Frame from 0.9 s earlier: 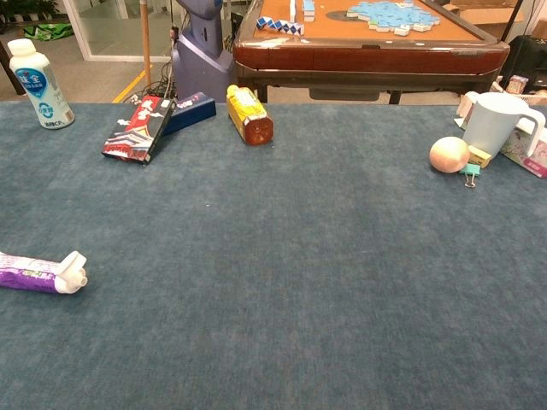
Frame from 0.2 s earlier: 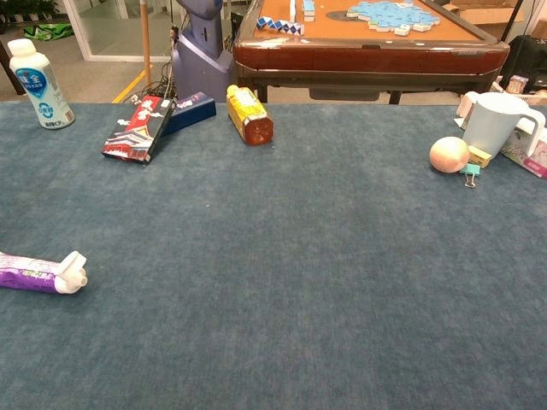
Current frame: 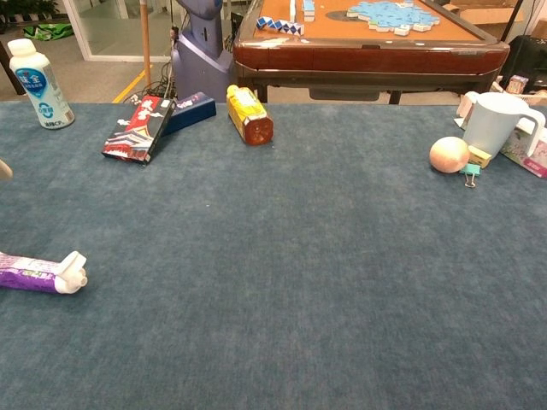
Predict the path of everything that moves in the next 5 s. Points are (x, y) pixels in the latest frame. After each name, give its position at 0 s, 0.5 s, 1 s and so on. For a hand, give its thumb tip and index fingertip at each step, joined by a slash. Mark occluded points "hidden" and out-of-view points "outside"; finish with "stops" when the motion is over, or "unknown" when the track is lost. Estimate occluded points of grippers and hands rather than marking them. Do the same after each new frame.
purple toothpaste tube with white flip cap: (24, 272) (24, 272) (24, 272) (24, 272) (37, 269) (68, 247) (121, 208) (173, 184) (201, 183) (201, 181) (195, 175)
left robot hand: (0, 235)/(9, 178) (0, 275)/(41, 225) (0, 289)/(39, 246) (2, 292)/(40, 254) (15, 282)/(38, 257) (47, 257)/(62, 237) (102, 220)/(115, 197) (155, 197)/(166, 172) (183, 195)/(192, 171) (183, 193)/(192, 168) (176, 185)/(185, 161)
right robot hand: outside outside outside outside outside outside (483, 129)/(407, 37) (384, 135)/(323, 63) (293, 166)/(251, 106) (285, 184)/(250, 129) (301, 190)/(267, 137)

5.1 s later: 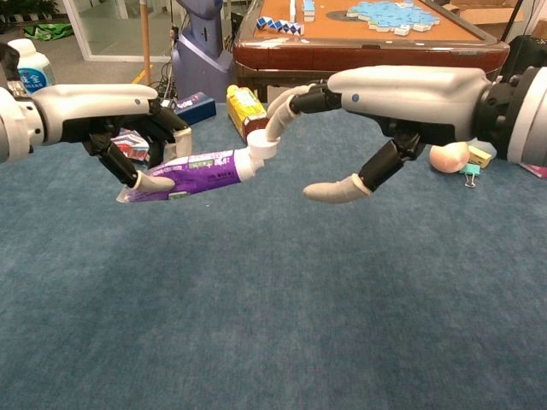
purple toothpaste tube with white flip cap: (194, 173) (197, 161) (202, 144) (211, 125) (220, 103) (221, 96) (220, 93) (215, 92) (209, 89) (192, 132) (161, 212)
left robot hand: (174, 184)/(184, 160) (174, 171)/(183, 147) (177, 161)/(183, 135) (187, 144)/(191, 115) (197, 125)/(198, 96) (203, 115)/(202, 85) (205, 109)/(203, 80) (206, 104)/(206, 74) (200, 101)/(200, 72) (183, 139)/(186, 114) (157, 214)/(167, 199)
right robot hand: (304, 191)/(271, 138) (298, 198)/(270, 147) (297, 133)/(258, 37) (232, 56)/(205, 0) (185, 36)/(167, 0) (162, 26)/(154, 0) (156, 0)/(158, 0) (165, 0)/(162, 0) (187, 0)/(179, 0) (307, 3)/(292, 0) (423, 23)/(399, 0)

